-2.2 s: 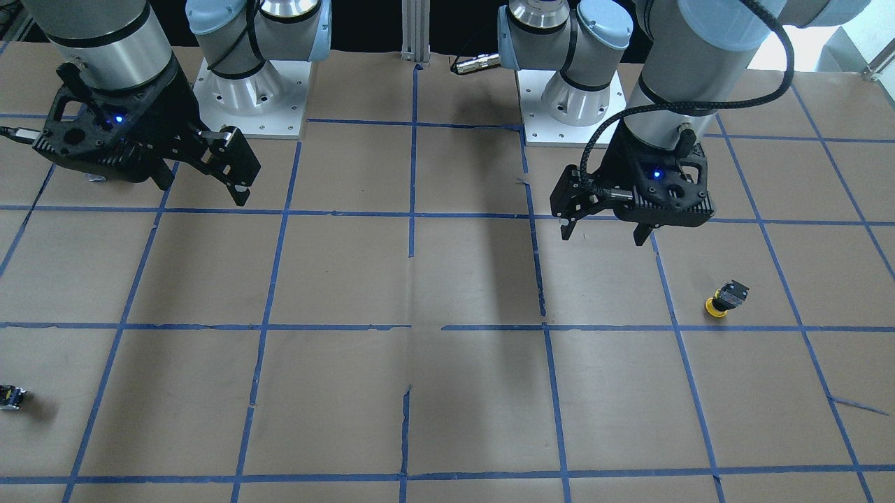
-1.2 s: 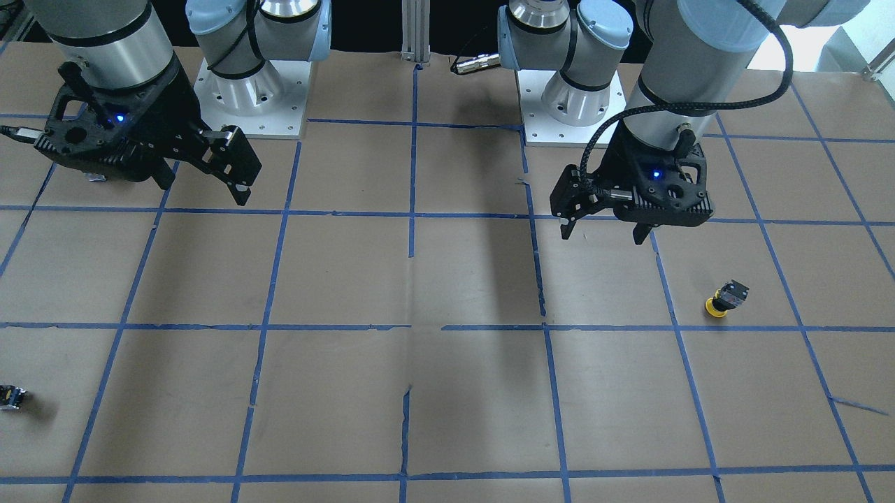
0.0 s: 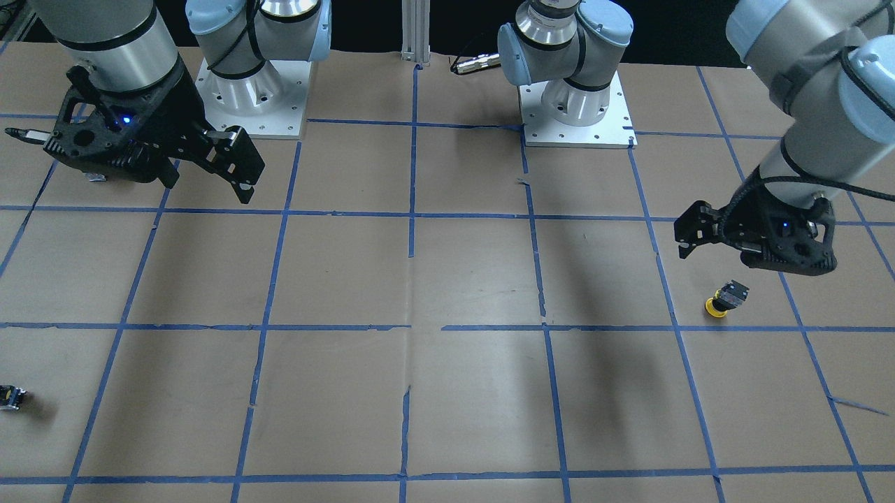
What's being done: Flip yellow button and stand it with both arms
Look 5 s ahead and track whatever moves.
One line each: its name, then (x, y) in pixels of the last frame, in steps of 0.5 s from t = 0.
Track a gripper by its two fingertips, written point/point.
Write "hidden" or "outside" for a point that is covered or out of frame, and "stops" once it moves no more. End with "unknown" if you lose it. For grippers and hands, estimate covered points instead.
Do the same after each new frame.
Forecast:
yellow push button: (726, 299) (726, 299) (726, 299) (726, 299) (726, 299) (722, 298) (687, 286) (651, 274) (570, 233) (485, 189) (401, 145)
robot's left gripper: (748, 265)/(686, 256) (785, 310)/(728, 291) (766, 306)/(716, 282) (749, 307)/(703, 284) (747, 309)/(704, 288) (741, 306)/(710, 291) (736, 303)/(715, 293) (675, 281)/(654, 268) (552, 241)/(537, 223) (456, 200)/(447, 178) (399, 155)/(395, 129)

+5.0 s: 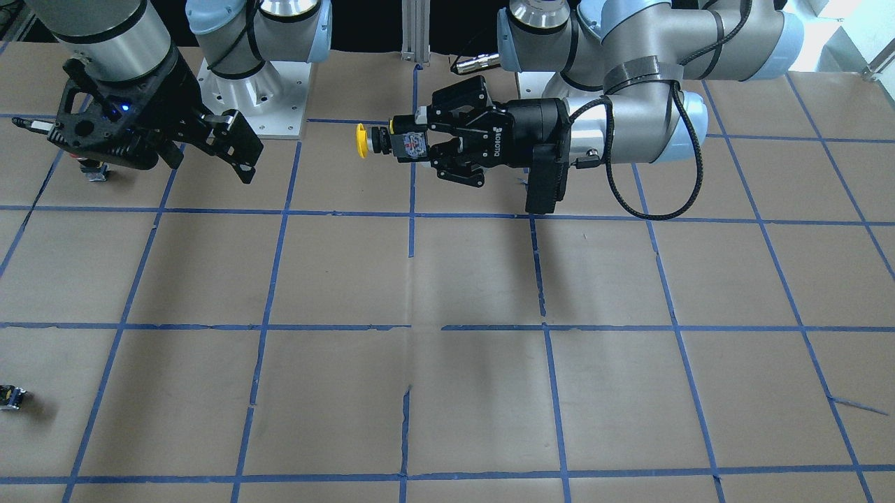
yellow push button: (393, 141) (386, 137) (380, 134) (380, 133) (380, 132) (380, 131) (380, 131) (362, 133) (344, 135) (321, 144) (282, 168)
robot's left gripper: (397, 153)/(392, 127) (382, 143)/(380, 116) (381, 143)/(379, 116) (381, 141)/(379, 113) (381, 140)/(378, 112) (381, 141)/(378, 114) (381, 141)/(378, 113) (390, 153)/(386, 97) (404, 158)/(396, 104) (453, 185)/(430, 138) (527, 215)/(483, 181)
robot's right gripper: (247, 178)/(181, 164) (268, 155)/(222, 144) (292, 131)/(269, 106) (318, 129)/(309, 84) (358, 131)/(343, 84) (361, 140)/(347, 102) (363, 138)/(356, 117) (363, 138)/(355, 117) (353, 142)/(345, 122) (301, 148)/(293, 127) (261, 188)/(251, 167)

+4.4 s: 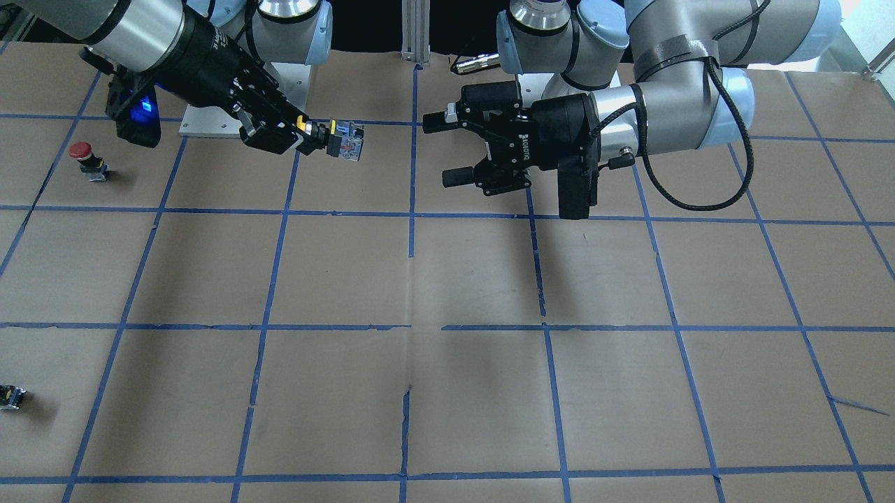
yellow push button: (331, 137) (292, 161) (253, 186) (194, 199) (130, 211) (89, 218) hidden hidden hidden hidden (60, 256)
robot's left gripper: (439, 177)/(421, 127) (504, 210)/(466, 173) (599, 220)/(544, 198) (637, 209)/(572, 193) (651, 213)/(583, 197) (651, 212)/(582, 195) (668, 213)/(598, 198) (673, 213)/(602, 198) (668, 202)/(598, 193) (665, 195)/(596, 190) (665, 194)/(596, 189)
robot's right gripper: (317, 147)/(309, 126) (272, 176)/(262, 155) (239, 199)/(230, 178) (188, 198)/(183, 176) (105, 199)/(103, 175) (51, 236)/(52, 213) (49, 250)/(50, 227) (43, 246)/(45, 224) (42, 247)/(44, 225) (42, 251)/(44, 226) (37, 266)/(39, 216)

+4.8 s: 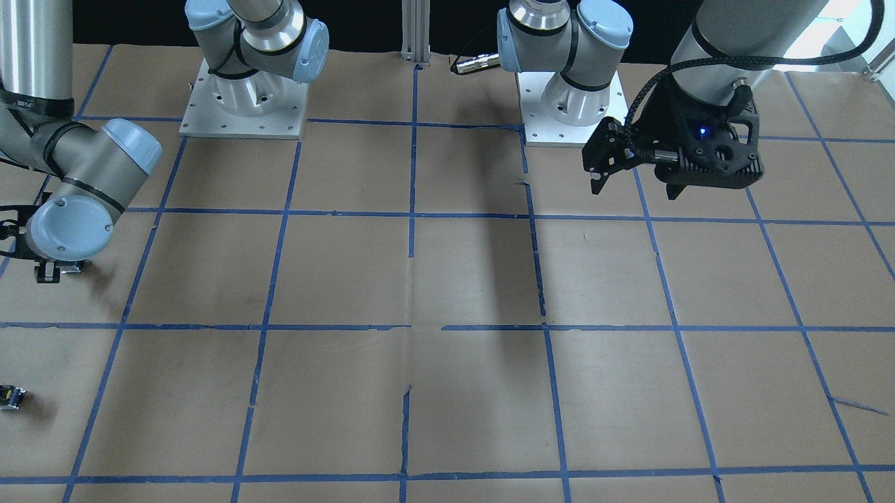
robot's right gripper: (41, 257)/(44, 220) (17, 276)/(16, 223) outside outside (4, 142)/outside (56, 135)/(3, 82) (176, 177)/(111, 151) (267, 193)/(199, 181) (279, 196)/(211, 186) stops

